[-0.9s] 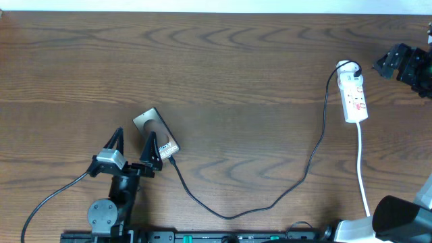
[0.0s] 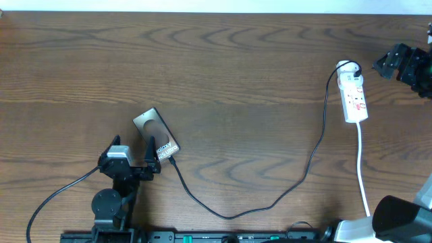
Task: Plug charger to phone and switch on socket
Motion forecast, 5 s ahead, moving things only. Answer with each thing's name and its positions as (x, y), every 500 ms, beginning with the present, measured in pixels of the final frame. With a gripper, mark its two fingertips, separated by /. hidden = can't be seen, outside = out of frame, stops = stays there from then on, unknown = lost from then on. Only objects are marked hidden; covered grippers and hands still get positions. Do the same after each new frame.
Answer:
robot's right gripper: (376, 63)/(410, 80) (376, 63)/(410, 80) (376, 63)/(410, 80) (376, 63)/(410, 80) (376, 63)/(410, 80) (372, 65)/(413, 76) (366, 81)/(417, 82) (310, 104)/(353, 90) (298, 134)/(336, 122) (306, 140)/(343, 136) (313, 138)/(351, 137)

